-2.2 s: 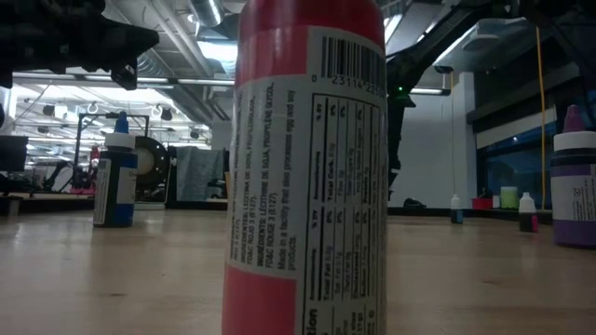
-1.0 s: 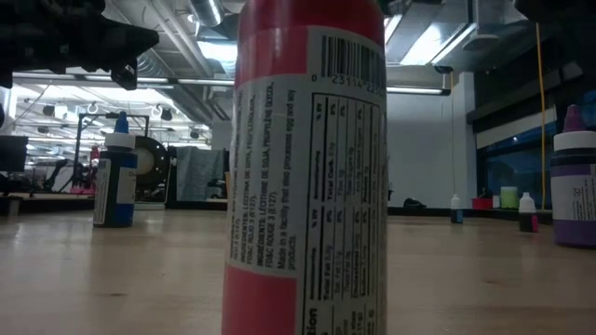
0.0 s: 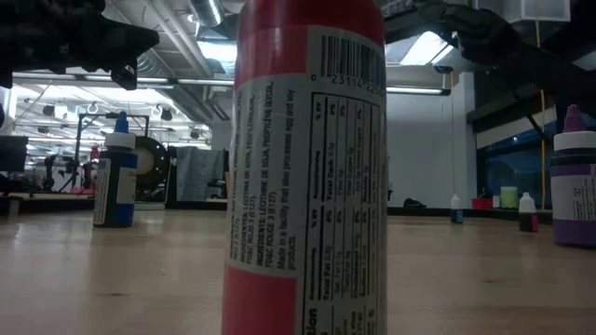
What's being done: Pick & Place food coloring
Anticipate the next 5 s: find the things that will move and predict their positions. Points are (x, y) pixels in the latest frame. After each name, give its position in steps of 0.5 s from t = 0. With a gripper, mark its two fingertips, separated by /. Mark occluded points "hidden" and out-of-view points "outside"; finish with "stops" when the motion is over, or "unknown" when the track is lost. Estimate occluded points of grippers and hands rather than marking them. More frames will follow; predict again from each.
large red food coloring bottle: (306, 167) (306, 167) (306, 167) (306, 167) (306, 167) (306, 167) (304, 167) (302, 166) (299, 166) (294, 167) (290, 167)
right gripper: (287, 158)/(294, 158) (287, 160)/(294, 160) (287, 159)/(294, 159) (287, 148)/(294, 148) (285, 155)/(293, 155) (284, 162)/(292, 162) (283, 168)/(291, 168) (282, 173)/(291, 173) stops

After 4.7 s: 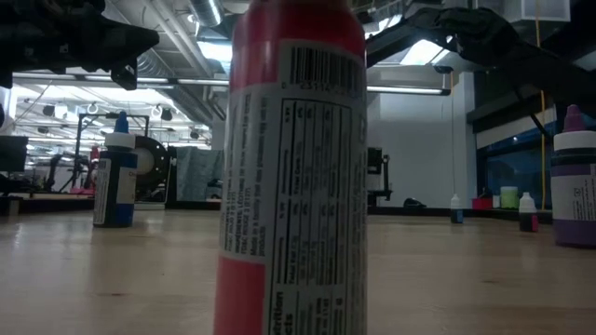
large red food coloring bottle: (293, 167) (288, 167) (288, 167) (286, 167) stops
right gripper: (281, 175)/(291, 175) (280, 175)/(292, 175) (278, 175)/(294, 175) (277, 170)/(295, 170) (277, 164)/(296, 164) (290, 137)/(309, 137) (346, 109)/(361, 109) (426, 121)/(432, 126) (450, 176)/(461, 182) (449, 198)/(465, 202) (452, 221)/(468, 218)

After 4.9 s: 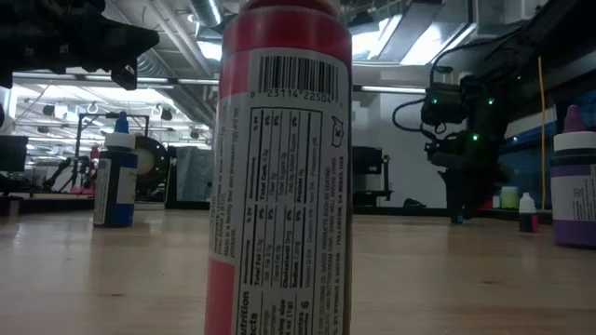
small blue bottle with white cap: (456, 209) (456, 209) (456, 209) (456, 209) (457, 209) (438, 183) (388, 122) hidden hidden hidden hidden
right gripper: (453, 221)/(468, 219) (448, 217)/(468, 217) (453, 206)/(468, 207) (454, 206)/(466, 207) (455, 206)/(463, 207) (436, 179)/(443, 180) (388, 118)/(394, 119) (335, 116)/(340, 118) (295, 139)/(301, 140) (281, 165)/(287, 166) (277, 176)/(283, 177)

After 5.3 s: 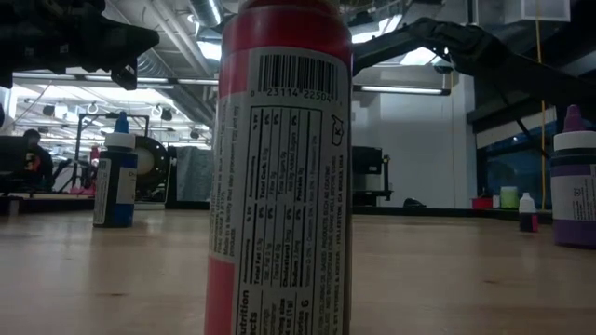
left gripper: (158, 34)/(157, 41) (158, 34)/(157, 41) (158, 34)/(157, 41) (158, 34)/(157, 41) (158, 34)/(157, 41) (158, 34)/(157, 41) (158, 34)/(157, 41) (160, 31)/(159, 37) (166, 30)/(164, 36) (186, 55)/(184, 58) (259, 77)/(257, 81)
right gripper: (277, 177)/(283, 178) (275, 180)/(281, 181) (272, 184)/(277, 185) (268, 190)/(276, 191) (266, 190)/(279, 191) (264, 188)/(281, 189) (275, 159)/(291, 159) (292, 128)/(306, 129) (333, 102)/(342, 105) (371, 89)/(375, 95) (372, 74)/(376, 79)

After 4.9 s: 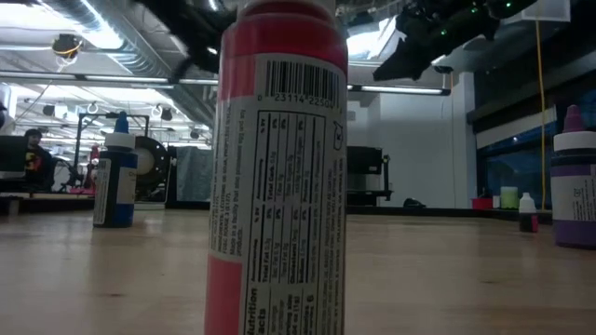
left gripper: (253, 72)/(251, 76) (284, 98)/(280, 100) (289, 130)/(283, 132) (289, 140)/(283, 142) (290, 150)/(283, 152) (291, 159)/(283, 161) (291, 166)/(283, 168) (291, 170)/(283, 172) (291, 173)/(283, 175) stops
right gripper: (372, 74)/(376, 80) (372, 70)/(374, 77) (372, 79)/(376, 87) (371, 79)/(375, 88) (370, 79)/(374, 88) (369, 79)/(373, 87) (367, 81)/(371, 89) (363, 85)/(367, 93) (358, 87)/(363, 94) stops

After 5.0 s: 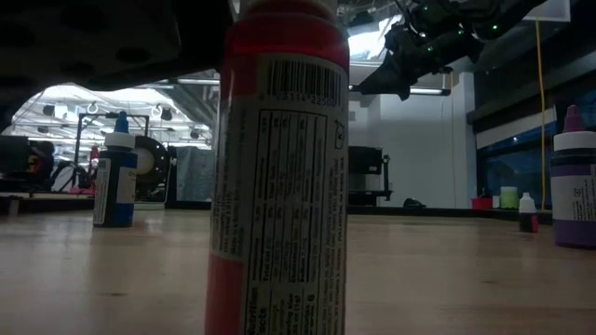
left gripper: (291, 177)/(283, 179) (290, 159)/(283, 161) (289, 137)/(283, 139) (290, 100)/(284, 101) (294, 67)/(289, 69) (297, 59)/(291, 60) (299, 56)/(293, 58) stops
right gripper: (358, 87)/(362, 94) (358, 87)/(362, 94) (359, 87)/(363, 95) (363, 83)/(367, 92) (370, 55)/(371, 64) (364, 38)/(369, 39) (347, 23)/(359, 14) (343, 21)/(358, 11) (335, 12)/(351, 1) (332, 13)/(344, 2) (332, 13)/(343, 3)

